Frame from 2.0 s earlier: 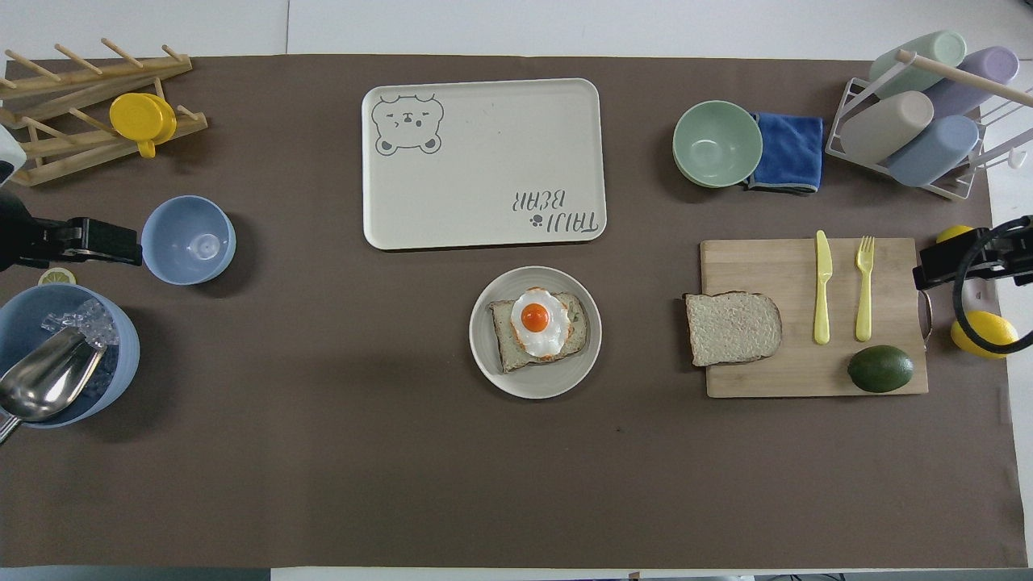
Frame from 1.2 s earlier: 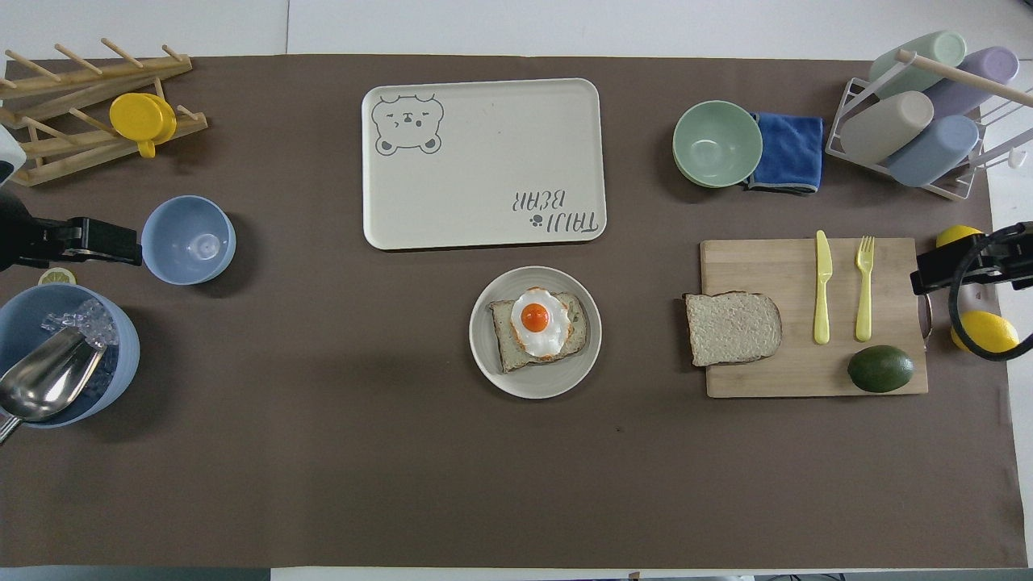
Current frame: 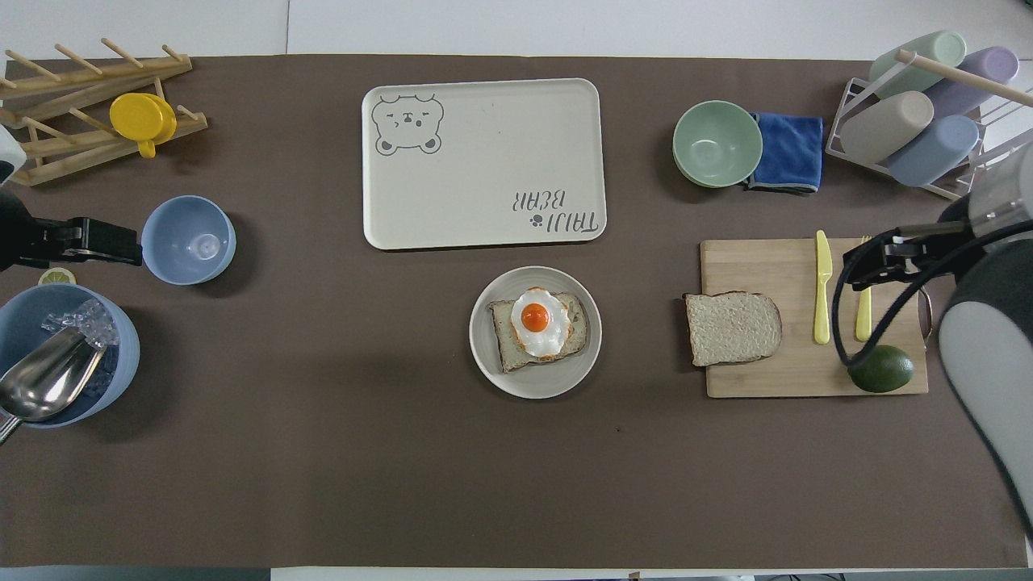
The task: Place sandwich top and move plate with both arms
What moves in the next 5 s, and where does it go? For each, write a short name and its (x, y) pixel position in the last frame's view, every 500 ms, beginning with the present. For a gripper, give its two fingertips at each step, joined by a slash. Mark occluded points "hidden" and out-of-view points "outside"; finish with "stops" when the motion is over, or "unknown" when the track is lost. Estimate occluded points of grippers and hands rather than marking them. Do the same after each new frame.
plain bread slice: (733, 328) (733, 328) (733, 328) (733, 328) (733, 328) (733, 328) (734, 328) (736, 328) (733, 327) (716, 324) (632, 336)
robot's right gripper: (956, 276)/(859, 280) (781, 280)/(704, 293) (705, 305)/(649, 318) (725, 312)/(669, 323) (734, 320)/(678, 331) (733, 325)/(683, 335) (731, 328)/(687, 337) (728, 334)/(690, 341) (714, 335)/(705, 337) (687, 336)/(680, 337) (606, 351)/(600, 352)

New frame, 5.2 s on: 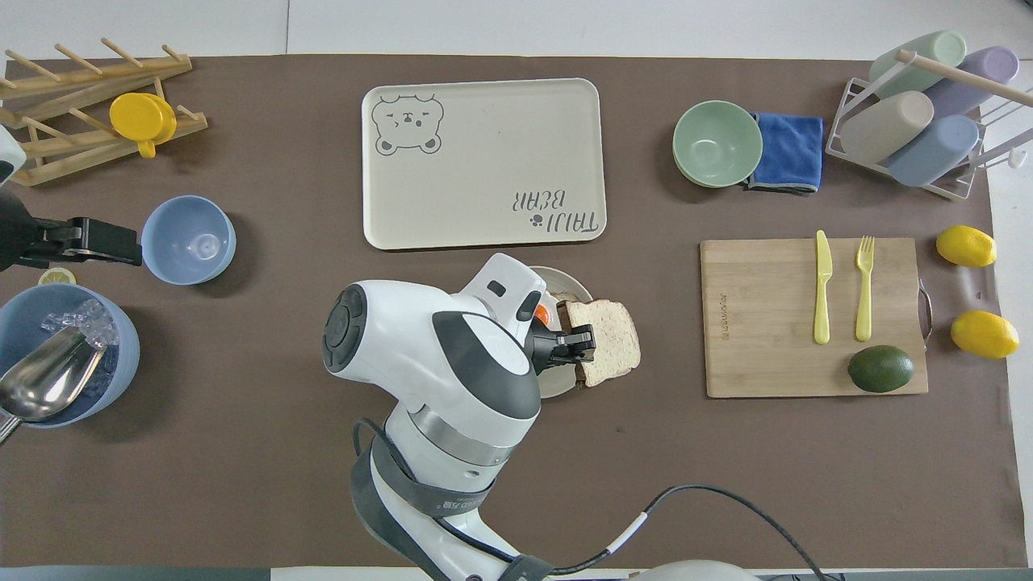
plain bread slice: (600, 341) (587, 335) (557, 323) (547, 326) (544, 328) (543, 328) hidden hidden (531, 331) stops
robot's left gripper: (132, 253)/(44, 256) (105, 252)/(16, 260) (98, 252)/(9, 261) (98, 252)/(9, 261) (98, 252)/(10, 260) (104, 252)/(16, 260) (115, 254)/(28, 261) (209, 259)/(134, 263) (366, 269)/(303, 273) (458, 290)/(402, 293) (471, 301)/(416, 302)
robot's right gripper: (586, 352)/(580, 354) (564, 339)/(558, 340) (546, 335)/(540, 336) (531, 337)/(525, 338) (520, 340)/(514, 340) (511, 339)/(484, 342) (539, 314)/(491, 316) (712, 253)/(632, 242) (876, 271)/(786, 257) (938, 291)/(845, 286) (977, 313)/(885, 310)

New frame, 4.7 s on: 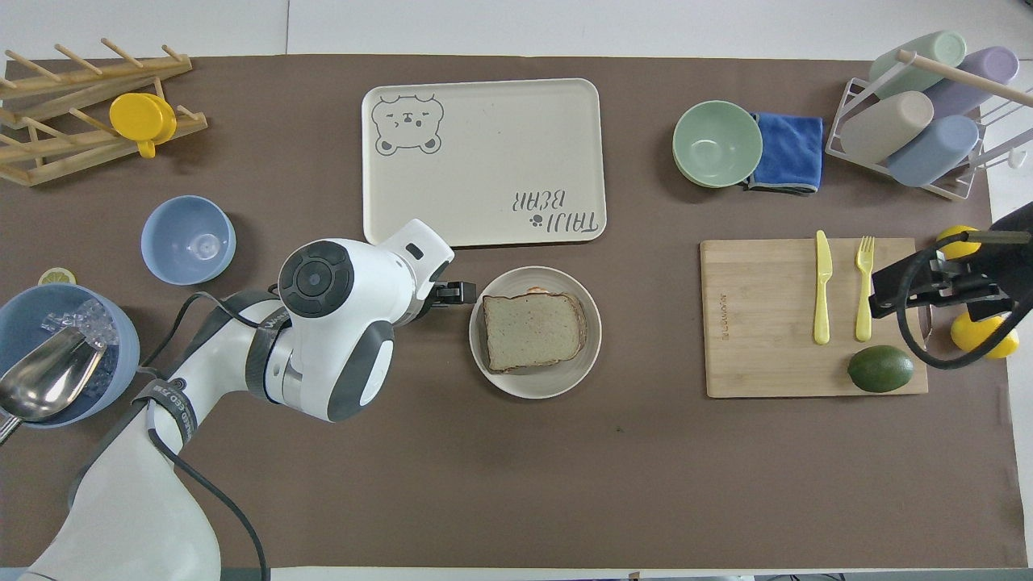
plain bread slice: (531, 331) (531, 331) (532, 331) (530, 332) (529, 332) (517, 304) (482, 243) (475, 176) (469, 148) stops
round white plate: (536, 332) (536, 332) (536, 332) (533, 332) (533, 332) (520, 308) (487, 248) (481, 181) (477, 152) stops
bread slice with fried egg: (537, 331) (537, 331) (537, 331) (535, 332) (534, 332) (521, 307) (487, 248) (480, 180) (474, 151) stops
robot's left gripper: (462, 292)/(407, 295) (478, 317)/(423, 316) (485, 326)/(440, 327) (472, 329)/(467, 330) (472, 331)/(470, 331) (458, 317)/(456, 317) (409, 243)/(408, 243) (419, 193)/(418, 193) (414, 167)/(412, 168) (420, 173)/(414, 176) (400, 152)/(356, 177)
robot's right gripper: (971, 312)/(878, 309) (987, 311)/(897, 307) (1004, 299)/(914, 296) stops

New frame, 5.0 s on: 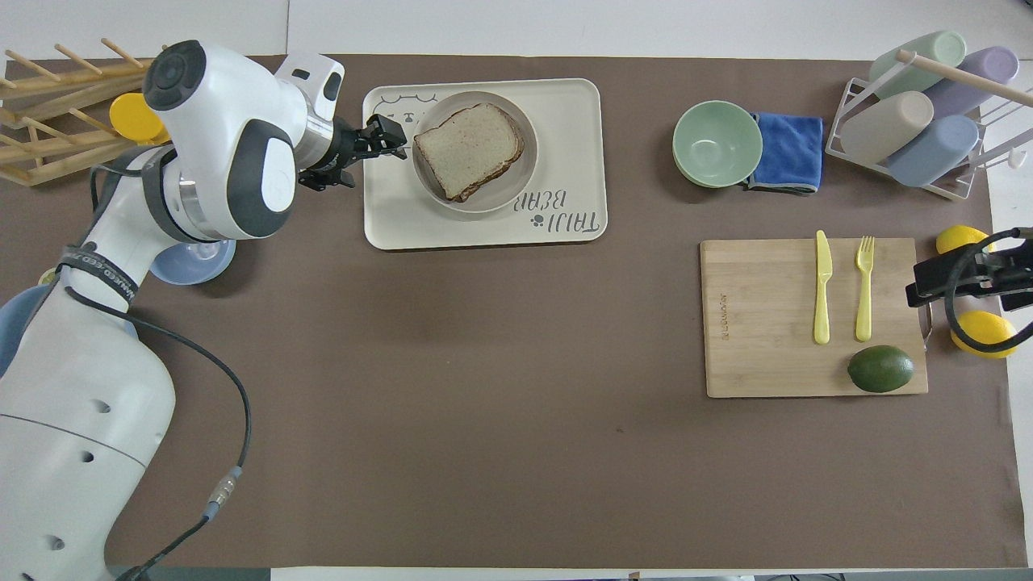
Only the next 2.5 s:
robot's left gripper: (398, 150)/(353, 176) (268, 126)/(210, 160) (165, 156)/(91, 186) (133, 213)/(49, 223) (167, 246)/(87, 251) (143, 250)/(57, 253)

